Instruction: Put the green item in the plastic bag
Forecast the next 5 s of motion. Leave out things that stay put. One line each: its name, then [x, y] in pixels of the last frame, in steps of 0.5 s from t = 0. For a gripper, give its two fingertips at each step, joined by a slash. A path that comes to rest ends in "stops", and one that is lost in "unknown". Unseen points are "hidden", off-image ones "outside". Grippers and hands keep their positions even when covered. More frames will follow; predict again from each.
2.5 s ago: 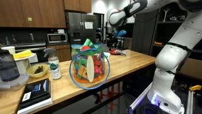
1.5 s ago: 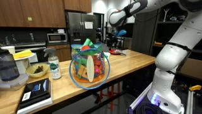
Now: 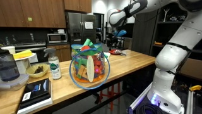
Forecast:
gripper: [115, 48]/[111, 51] [118, 47]/[113, 49] [117, 44]/[112, 46] [114, 43]/[109, 45] [112, 43]/[107, 45] [112, 43]/[107, 45] [110, 45]/[105, 47] [109, 46]/[105, 48] [109, 47]/[104, 49] [107, 52]/[103, 54] [107, 52]/[102, 54]

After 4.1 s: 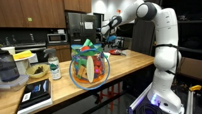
green arch block: [104, 56] [104, 56] [104, 56] [104, 56] [104, 56] [104, 56] [104, 56] [104, 56] [104, 56] [104, 54] [103, 50]
gripper: [109, 48]/[104, 50] [107, 52]/[102, 54] [107, 52]/[102, 54] [106, 53]/[101, 55] [106, 55]/[100, 57] [105, 55]/[100, 57] [106, 56]/[101, 58] [105, 57]/[102, 59] [105, 57]/[103, 58] [105, 55]/[103, 56] [104, 49]/[102, 50]

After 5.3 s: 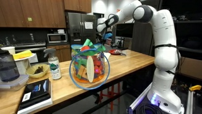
green arch block: [102, 48] [100, 42] [98, 37] [96, 34] [97, 34] [95, 33] [91, 33] [89, 37] [90, 43] [91, 46] [91, 47]
light green cylinder block: [86, 43] [86, 43] [86, 43] [86, 43] [86, 43] [86, 43] [86, 43] [86, 43] [86, 44] [84, 45] [82, 46]
gripper: [103, 46]/[102, 48] [102, 40]/[100, 42] [100, 35]/[98, 37] [98, 33]/[96, 34] [99, 33]/[97, 34] [98, 32]/[95, 33] [93, 32]/[90, 33] [91, 35]/[88, 37] [94, 42]/[91, 44] [96, 43]/[93, 46] [98, 40]/[92, 44]

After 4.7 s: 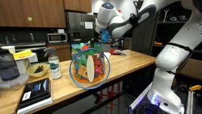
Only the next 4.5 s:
gripper: [97, 43]/[92, 46] [99, 39]/[92, 42] [102, 36]/[94, 38] [106, 35]/[98, 37] [111, 34]/[103, 35] [114, 36]/[107, 38] [109, 41]/[105, 43] stops

